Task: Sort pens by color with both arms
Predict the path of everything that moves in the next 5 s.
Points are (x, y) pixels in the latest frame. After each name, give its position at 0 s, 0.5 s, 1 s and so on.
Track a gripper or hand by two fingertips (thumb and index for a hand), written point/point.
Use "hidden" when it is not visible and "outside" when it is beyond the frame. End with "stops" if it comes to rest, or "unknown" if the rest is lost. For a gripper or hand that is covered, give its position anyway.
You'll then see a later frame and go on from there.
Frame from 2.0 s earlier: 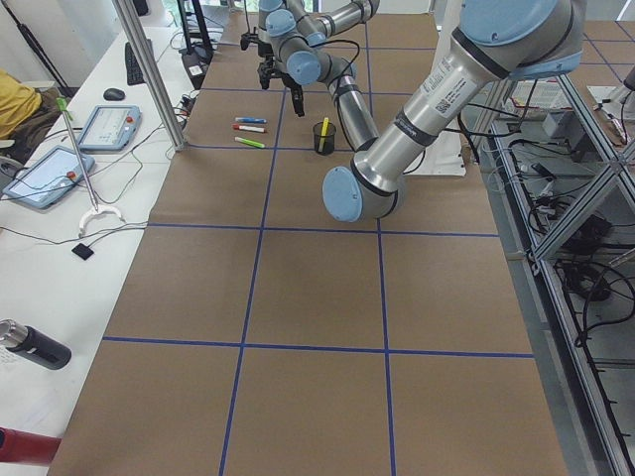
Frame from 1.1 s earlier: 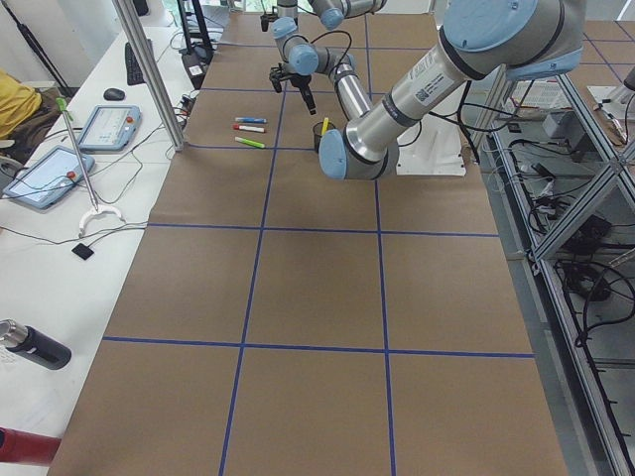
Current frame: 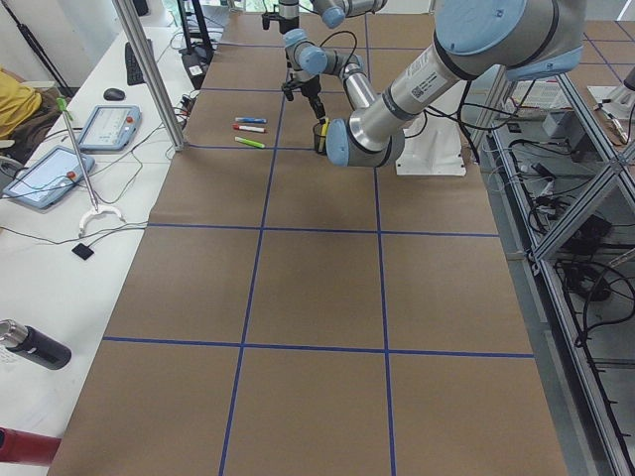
yellow highlighter pen: (323, 134) (323, 134) (323, 134) (323, 134) (324, 134) (325, 135) (326, 134) (326, 129) (326, 119) (304, 116) (274, 115)
robot's left gripper: (324, 125)/(320, 119) (325, 124)/(323, 122) (325, 124)/(324, 122) (326, 124)/(324, 121) (327, 124)/(325, 121) (329, 125)/(327, 122) (330, 125)/(328, 123) (335, 118)/(334, 116) (333, 108)/(333, 106) (319, 93)/(319, 90) (291, 93)/(291, 89)

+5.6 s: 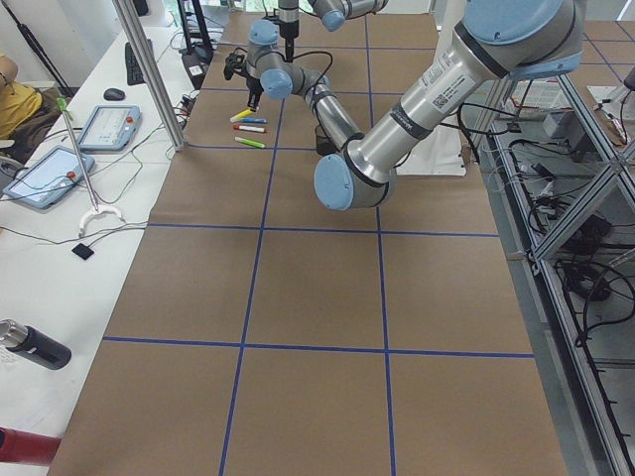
yellow highlighter pen: (242, 115) (220, 129) (226, 140) (235, 151) (238, 157) stops
hand of seated person on the right: outside outside outside outside outside (6, 67)/(9, 61) (7, 71)/(11, 68) (9, 76)/(14, 75) (11, 78)/(16, 78) (13, 80)/(18, 80) (15, 82)/(21, 82)
robot's left gripper: (253, 111)/(255, 107) (230, 129)/(231, 126) (239, 146)/(240, 142) (249, 151)/(251, 147) (246, 152)/(253, 138) (243, 155)/(252, 139) (243, 185)/(256, 167) (222, 244)/(240, 221) (234, 327)/(253, 296) (263, 353)/(278, 317) (274, 342)/(283, 306)
robot's right gripper: (290, 71)/(291, 61) (290, 72)/(290, 62) (290, 73)/(290, 63) (290, 73)/(290, 63) (285, 68)/(285, 57) (277, 49)/(276, 38) (280, 21)/(277, 12) (296, 5)/outside (303, 3)/outside stops

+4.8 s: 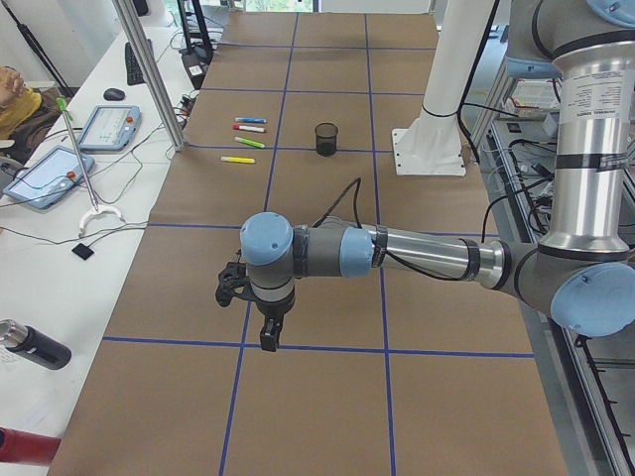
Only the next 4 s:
hand of seated person on the right: (14, 81)/(20, 81) (17, 83)/(23, 83) (24, 81)/(30, 82) (32, 75)/(39, 77) (41, 69)/(48, 73) (51, 83)/(58, 86) (59, 93)/(65, 95) stops
hand of seated person on the left: (8, 84)/(15, 79) (10, 86)/(18, 82) (10, 89)/(18, 88) (9, 95)/(16, 97) (8, 100)/(15, 105) (26, 118)/(33, 122) (38, 130)/(46, 134) stops

